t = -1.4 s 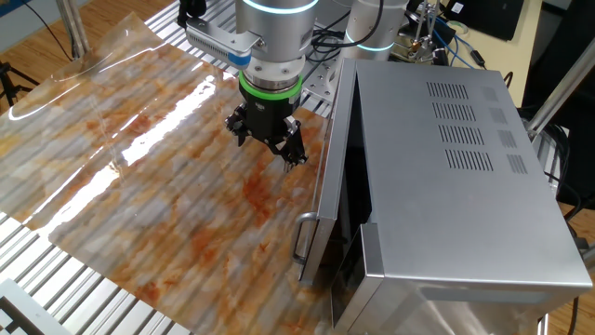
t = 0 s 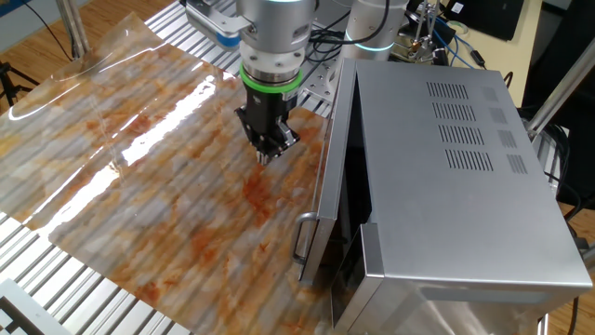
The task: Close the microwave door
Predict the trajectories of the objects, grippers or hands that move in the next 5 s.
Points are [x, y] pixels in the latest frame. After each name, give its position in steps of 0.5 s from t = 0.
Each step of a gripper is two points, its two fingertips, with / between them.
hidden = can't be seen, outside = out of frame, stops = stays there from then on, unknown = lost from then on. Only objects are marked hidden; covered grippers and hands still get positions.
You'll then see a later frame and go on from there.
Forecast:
gripper: [267, 161]/[264, 158] [266, 159]/[266, 159] [273, 160]/[273, 160] [279, 165]/[279, 165] [286, 172]/[286, 172] [296, 174]/[296, 174] [297, 177]/[297, 177] [298, 180]/[298, 180] [305, 180]/[305, 180] [312, 180]/[312, 180] [321, 180]/[321, 180]

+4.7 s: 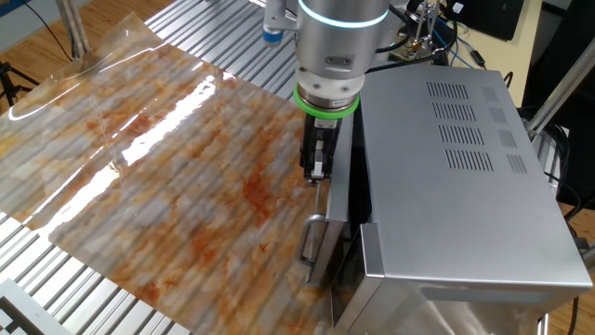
silver microwave door: [332, 175] [338, 176] [340, 176] [344, 177] stops
gripper: [313, 180]/[313, 180] [322, 181]/[322, 181] [325, 180]/[325, 180] [329, 177]/[329, 177] [332, 176]/[332, 176] [328, 181]/[328, 181] [322, 185]/[321, 181] [311, 192]/[305, 184] [287, 189]/[279, 182] [259, 173]/[250, 168] [237, 158]/[227, 154]

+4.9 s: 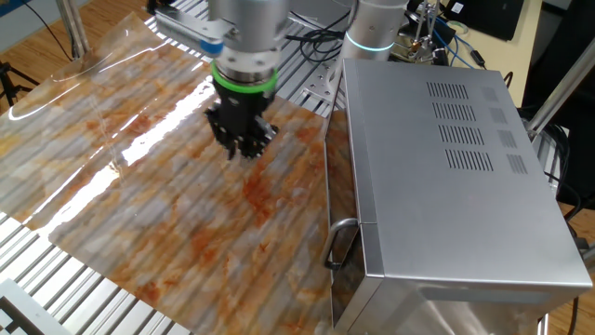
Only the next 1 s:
gripper: [241, 160]/[231, 155] [227, 151]/[218, 147] [224, 149]/[210, 144]

